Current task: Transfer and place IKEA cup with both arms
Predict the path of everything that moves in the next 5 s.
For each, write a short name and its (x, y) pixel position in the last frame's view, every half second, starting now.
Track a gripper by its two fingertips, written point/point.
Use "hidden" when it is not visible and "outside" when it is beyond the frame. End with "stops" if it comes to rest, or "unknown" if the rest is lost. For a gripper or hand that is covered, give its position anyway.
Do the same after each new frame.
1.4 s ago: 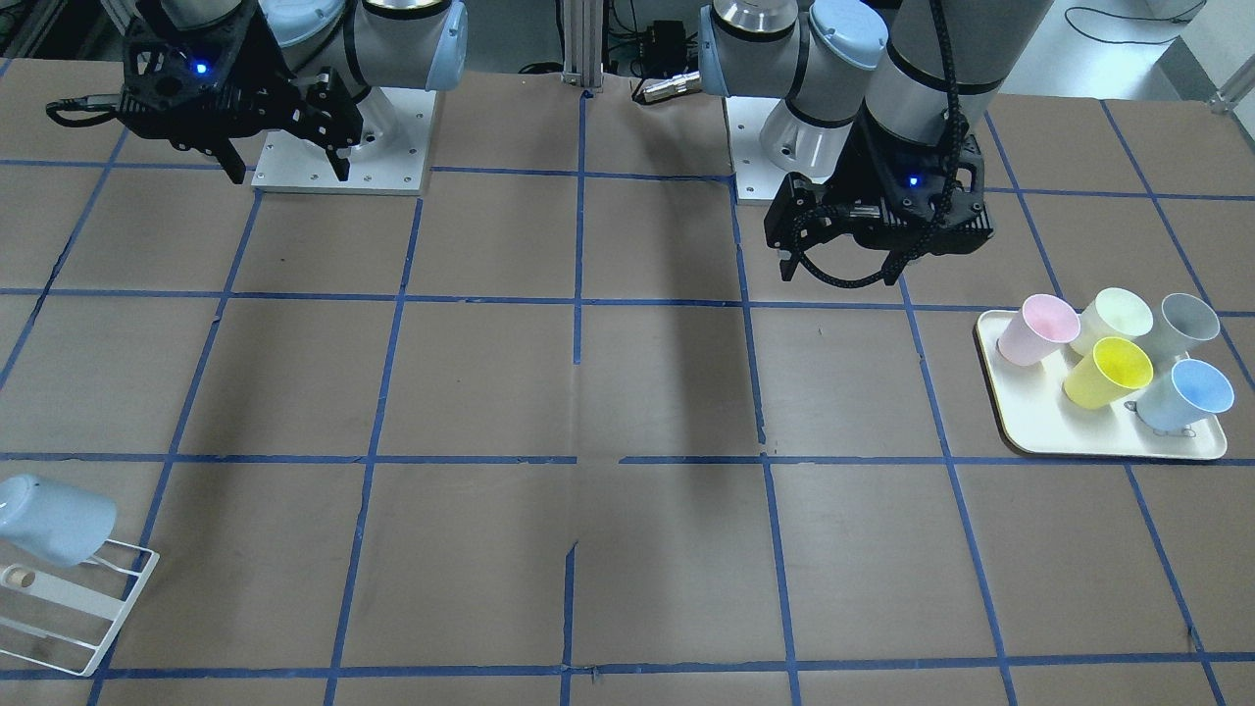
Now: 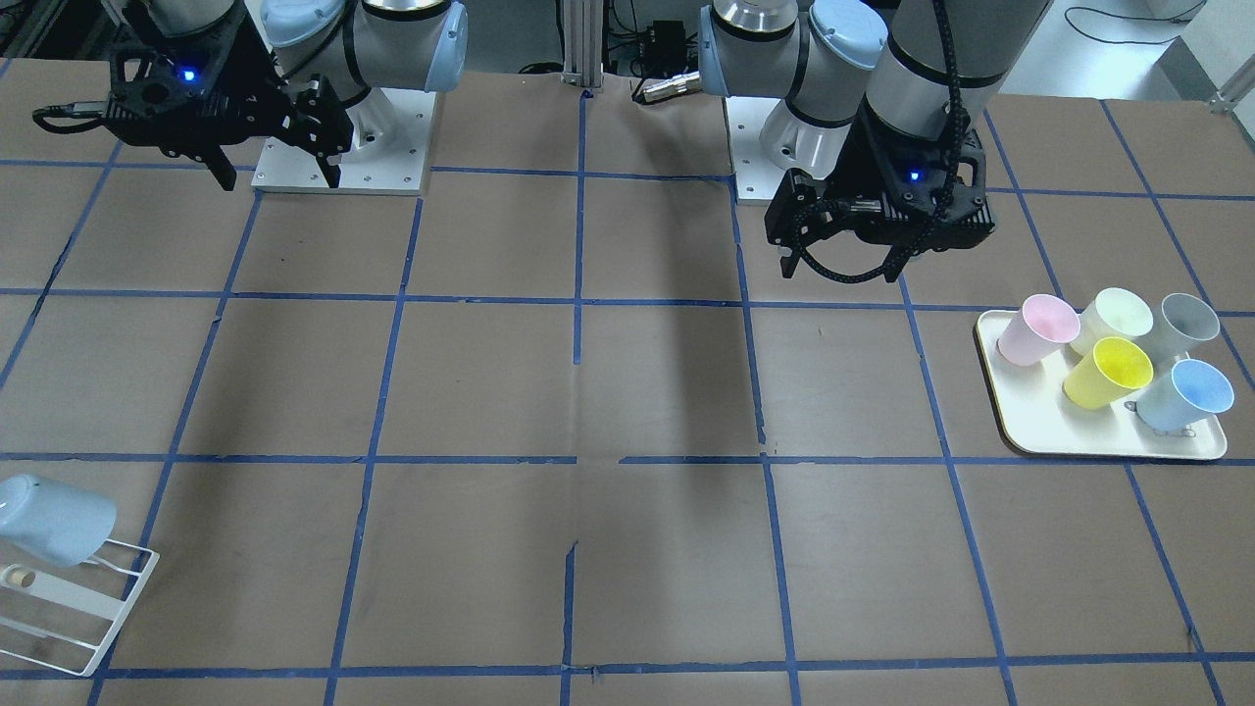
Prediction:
robot's right gripper: (330, 184)/(235, 186) (257, 209)/(158, 213) (177, 270)/(72, 289) (114, 339)/(6, 375) (56, 409)/outside (47, 446)/outside (51, 458)/outside (64, 465)/outside (67, 480)/outside (73, 480)/outside (72, 472)/outside

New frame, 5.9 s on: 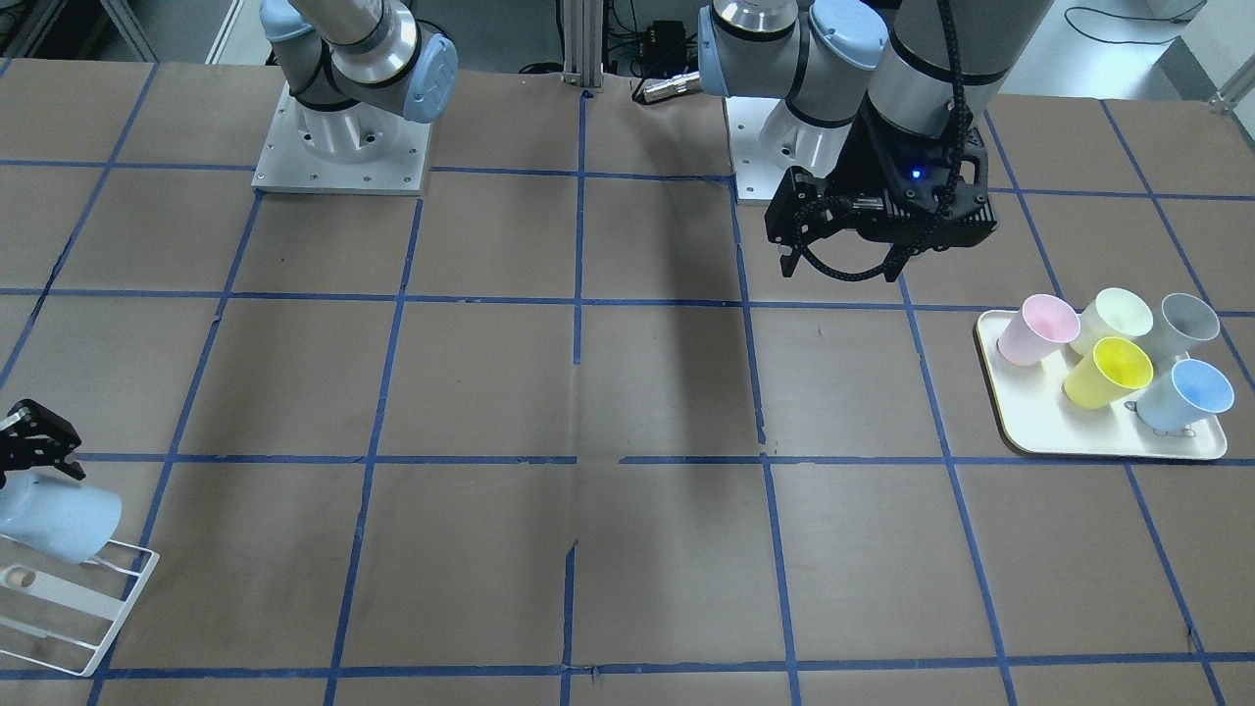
light blue cup: (59, 518) (52, 510) (45, 502) (17, 454) (81, 401) (222, 346) (362, 291) (440, 267) (488, 258) (512, 252) (523, 247)
robot's left gripper: (882, 276)/(789, 272) (881, 276)/(789, 272) (882, 277)/(790, 272) (881, 277)/(789, 272) (857, 273)/(774, 263) (808, 274)/(741, 253) (738, 265)/(693, 235) (676, 249)/(657, 205) (612, 251)/(593, 194) (567, 252)/(541, 193) (566, 251)/(539, 186)
robot's right gripper: (77, 470)/outside (67, 477)/(4, 517) (51, 463)/outside (11, 416)/outside (33, 340)/outside (246, 300)/(202, 359) (371, 237)/(354, 305) (412, 223)/(409, 286) (464, 219)/(462, 277) (495, 204)/(494, 260) (500, 202)/(498, 257)

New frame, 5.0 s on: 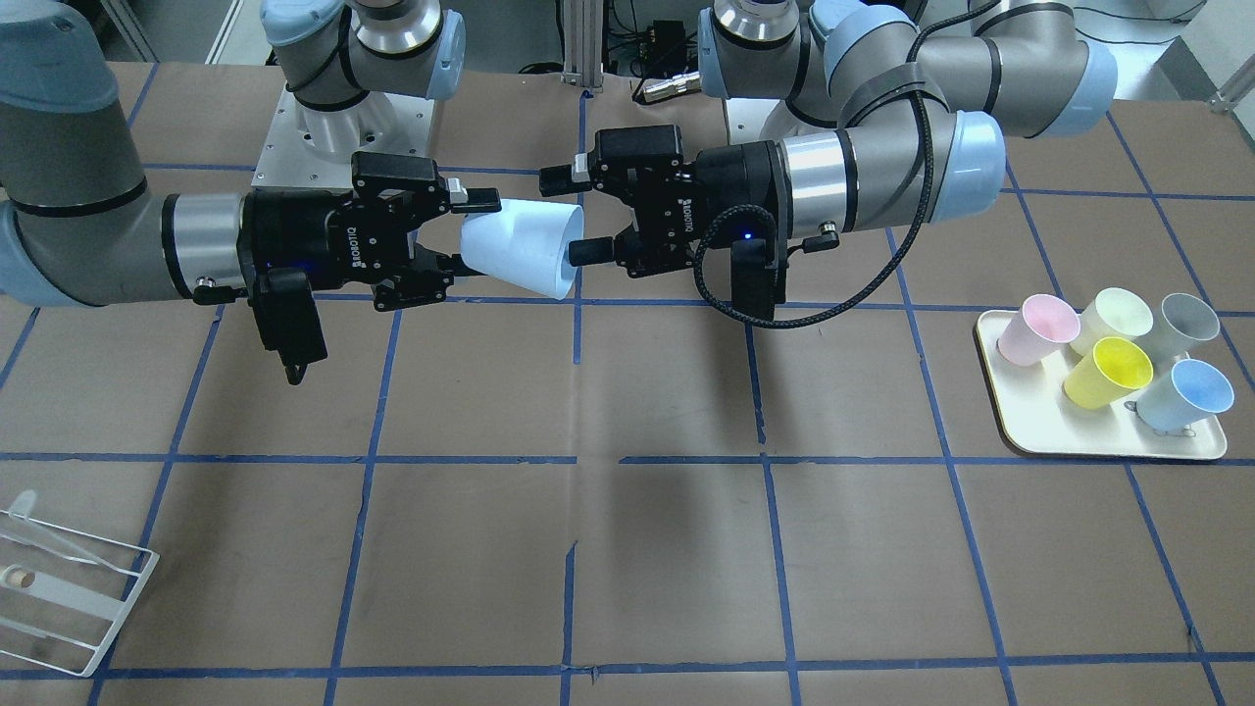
light blue cup: (524, 247) (524, 248) (524, 250) (524, 251) (534, 254) (572, 273) (610, 292) (681, 306) (805, 309) (915, 322) (1003, 348)
robot's left gripper: (566, 251)/(539, 187) (565, 255)/(538, 192) (542, 228)/(534, 211) (540, 223)/(537, 217) (543, 226)/(541, 222) (554, 233)/(552, 230) (587, 258)/(585, 256) (666, 294)/(663, 293) (777, 303)/(773, 302) (917, 294)/(914, 294) (1052, 326)/(1048, 325)
robot's right gripper: (500, 202)/(498, 257) (500, 202)/(498, 257) (499, 209)/(498, 262) (500, 207)/(499, 260) (499, 203)/(498, 255) (479, 192)/(480, 265) (413, 198)/(414, 266) (355, 220)/(338, 271) (310, 244)/(255, 267) (298, 227)/(208, 222) (304, 194)/(211, 176)

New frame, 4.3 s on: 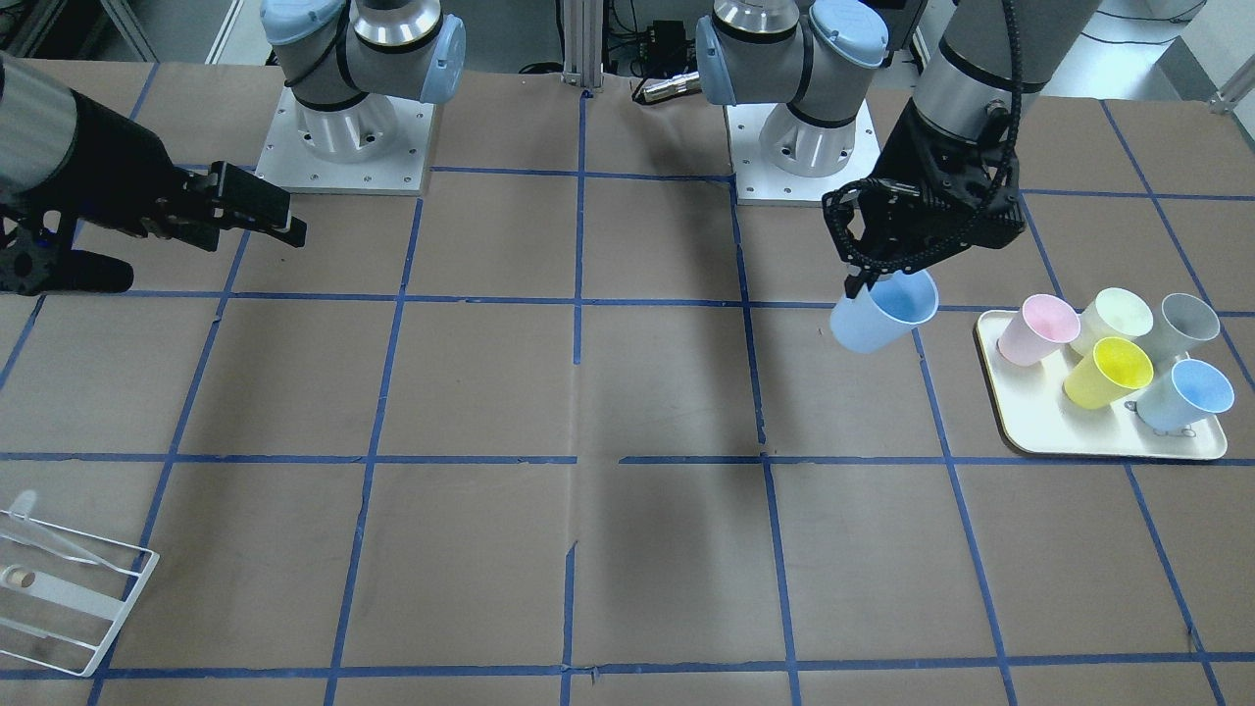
light blue cup: (882, 312) (970, 338) (1058, 365) (1074, 374) (1060, 376) (1046, 378) stops
robot's left gripper: (856, 296)/(852, 295) (1020, 306)/(1017, 305) (1065, 356)/(1061, 356) (1050, 374)/(1047, 373) (1039, 380)/(1037, 380) (1052, 381)/(1036, 379) (1100, 365)/(1027, 355) (1072, 325)/(989, 310) (995, 288)/(905, 276) (895, 262)/(803, 257) (871, 252)/(776, 247)
robot's right gripper: (300, 236)/(221, 240) (297, 201)/(202, 186) (319, 197)/(230, 178) (347, 193)/(259, 178) (358, 190)/(269, 178) (352, 187)/(261, 176) (347, 186)/(255, 174) stops

